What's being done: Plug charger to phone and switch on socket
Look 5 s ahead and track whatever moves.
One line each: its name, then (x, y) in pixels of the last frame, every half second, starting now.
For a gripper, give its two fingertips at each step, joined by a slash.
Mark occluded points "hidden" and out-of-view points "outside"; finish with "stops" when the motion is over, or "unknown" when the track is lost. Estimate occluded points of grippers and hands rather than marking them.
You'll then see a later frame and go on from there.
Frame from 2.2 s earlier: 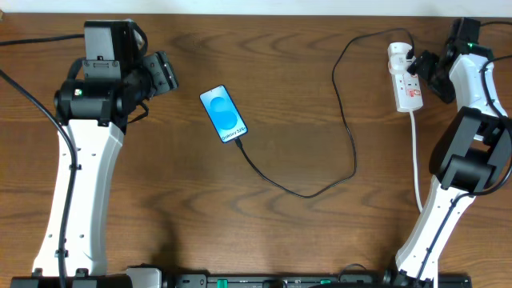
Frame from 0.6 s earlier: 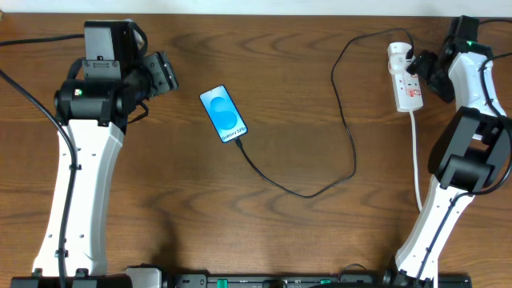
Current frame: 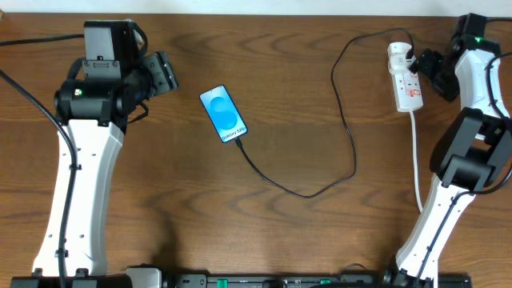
robot's right gripper: (414, 71)/(439, 91) (408, 73)/(428, 89) (411, 73)/(420, 82) (416, 76)/(416, 76) (419, 68)/(419, 68) (417, 69)/(417, 69) (415, 71)/(415, 71) stops

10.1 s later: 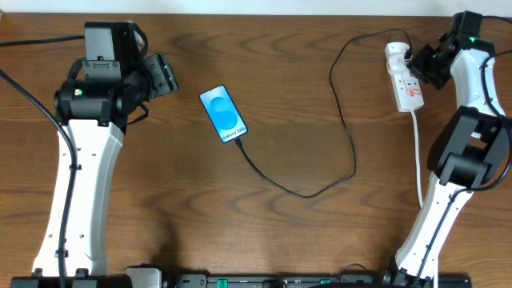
robot's right gripper: (412, 71)/(412, 71) (431, 55)/(431, 55) (435, 51)/(435, 51) (430, 51)/(430, 51) (429, 67)/(429, 67) (422, 80)/(422, 80) (420, 77)/(420, 77) (415, 71)/(415, 71) stops

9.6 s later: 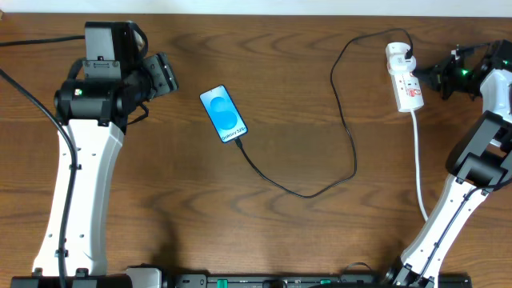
robot's right gripper: (415, 71)/(415, 71) (414, 72)/(414, 72) (413, 74)/(413, 74) (413, 74)/(413, 74) (414, 73)/(414, 73) (413, 70)/(413, 70) (412, 73)/(412, 73) (411, 74)/(411, 74) (398, 77)/(398, 77) (387, 69)/(393, 84) (401, 73)/(411, 87)

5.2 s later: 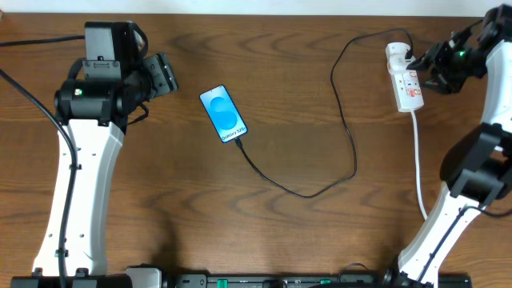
robot's left gripper: (143, 74)/(174, 64) (143, 74)/(174, 64) (143, 74)/(174, 64) (143, 74)/(174, 64) (143, 74)/(174, 64) (143, 74)/(174, 64) (142, 77)/(174, 67) (141, 85)/(174, 78) (122, 133)/(155, 128) (94, 148)/(128, 142) (100, 159)/(132, 152)
robot's right gripper: (410, 66)/(422, 81) (397, 61)/(424, 78) (356, 68)/(397, 78) (353, 69)/(394, 78) (353, 66)/(394, 75) (353, 66)/(394, 75) (353, 66)/(394, 75) (360, 69)/(388, 75) (399, 44)/(451, 57) (395, 86)/(444, 94) (380, 147)/(423, 150)

